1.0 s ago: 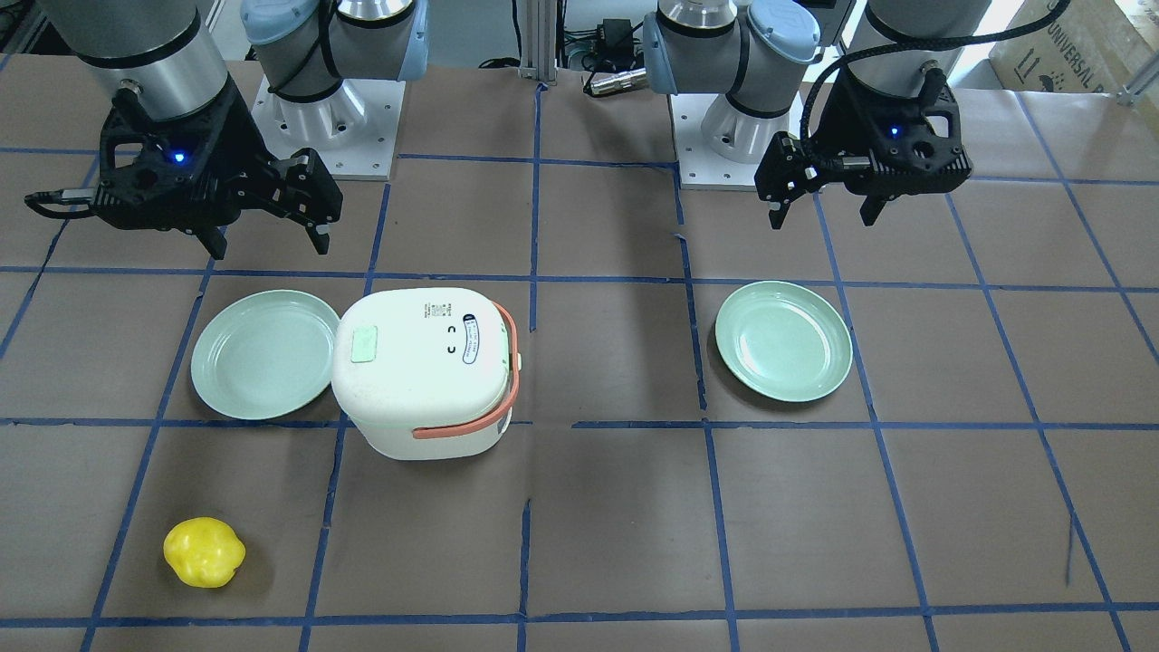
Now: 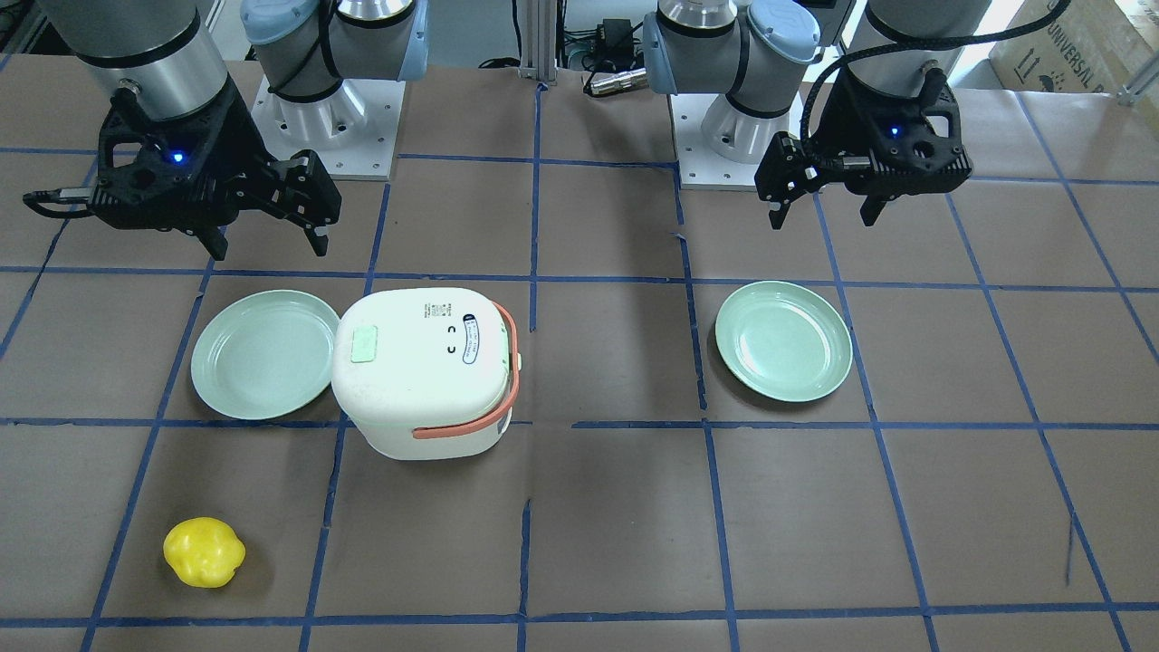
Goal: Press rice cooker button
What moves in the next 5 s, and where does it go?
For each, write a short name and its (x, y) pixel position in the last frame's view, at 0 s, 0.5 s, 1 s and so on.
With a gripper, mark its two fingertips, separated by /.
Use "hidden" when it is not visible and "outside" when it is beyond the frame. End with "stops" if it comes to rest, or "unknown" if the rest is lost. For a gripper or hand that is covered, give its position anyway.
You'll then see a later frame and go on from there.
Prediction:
robot's right gripper: (319, 251)/(223, 256) (296, 260)/(255, 262) (320, 267)/(261, 272) (335, 287)/(261, 296) (274, 299)/(271, 300) (284, 296)/(263, 300) (299, 301)/(270, 307) (300, 332)/(300, 332) (328, 335)/(328, 335) (354, 333)/(354, 333) (366, 335)/(366, 335)

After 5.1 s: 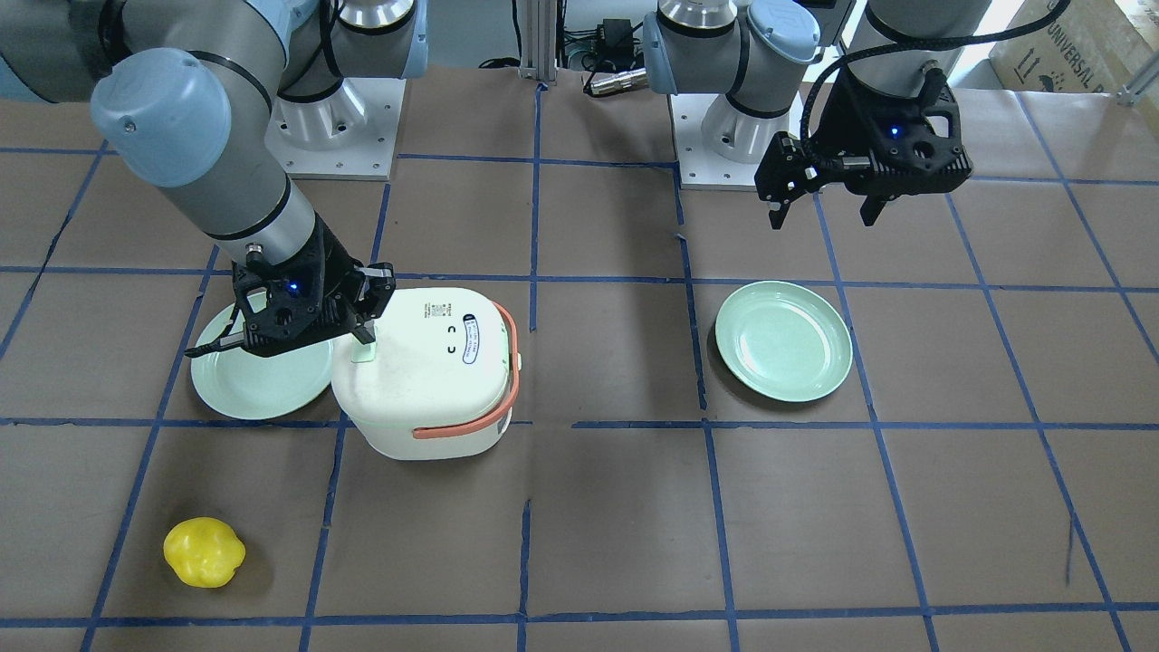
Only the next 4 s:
white rice cooker lid: (422, 355) (422, 355) (422, 354) (420, 352) (419, 349) (419, 342) (429, 323) (472, 303) (482, 299)
robot's right gripper: (367, 336)/(367, 336) (364, 344)/(364, 344) (363, 346)/(363, 346) (365, 350)/(365, 350) (361, 347)/(360, 348) (374, 332)/(327, 346) (350, 301)/(255, 315) (312, 273)/(211, 276) (307, 267)/(208, 266)

